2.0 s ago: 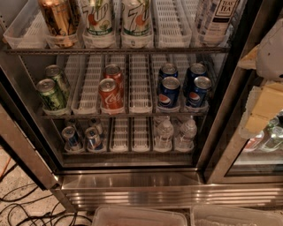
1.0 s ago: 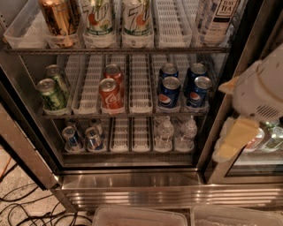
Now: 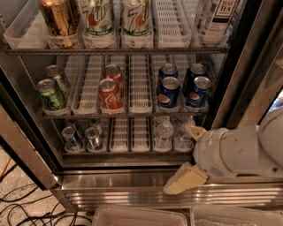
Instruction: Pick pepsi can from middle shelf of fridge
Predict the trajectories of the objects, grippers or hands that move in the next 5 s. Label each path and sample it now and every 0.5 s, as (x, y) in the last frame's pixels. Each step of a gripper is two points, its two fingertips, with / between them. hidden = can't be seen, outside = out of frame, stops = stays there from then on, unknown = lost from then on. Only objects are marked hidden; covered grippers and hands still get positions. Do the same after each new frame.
robot gripper: (166, 190)/(187, 127) (161, 180)/(189, 120) (157, 171)/(193, 122) (170, 153)/(215, 120) (177, 145)/(229, 122) (175, 148)/(227, 126) (171, 154)/(223, 137) (149, 164)/(206, 144) (123, 166)/(184, 138) (115, 159)/(178, 133) (119, 156)/(182, 132)

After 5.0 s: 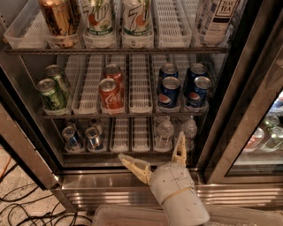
robot gripper: (119, 156)/(182, 132) (133, 142)/(194, 123) (145, 129)/(206, 114) (152, 128)/(212, 114) (158, 126)/(218, 113) (163, 125)/(222, 113) (165, 124)/(222, 113) (175, 117)/(210, 111) (178, 115)/(206, 111) (178, 114)/(206, 110) (176, 112)/(207, 105)

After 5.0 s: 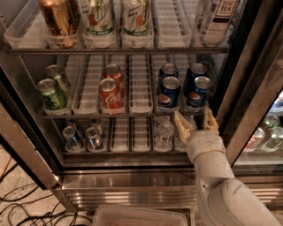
robot gripper: (176, 112)/(207, 105) (174, 107)/(205, 103) (174, 104)/(207, 102) (175, 101)/(210, 100) (176, 99)/(213, 99) (178, 97)/(213, 98) (181, 94)/(212, 94) (181, 92)/(211, 93) (182, 89)/(210, 90) (182, 87)/(209, 88) (183, 86)/(209, 87)

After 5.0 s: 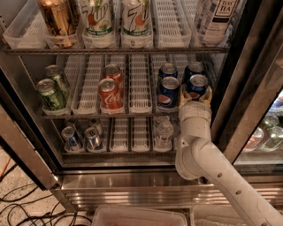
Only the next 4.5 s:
blue pepsi can: (196, 90) (198, 81) (201, 83) (204, 90) (207, 97) (207, 97) (207, 98) (202, 109) (197, 120) (194, 127)
blue pepsi can: (193, 77) (193, 79) (195, 82) (196, 87) (197, 92) stops
robot gripper: (183, 86)/(209, 87) (184, 78)/(212, 76) (186, 81)/(216, 77) (188, 91)/(219, 83) (191, 101)/(222, 90) (192, 101)/(221, 89) (192, 101)/(220, 90) (187, 116)/(214, 99) (181, 130)/(209, 109) (178, 140)/(205, 115)

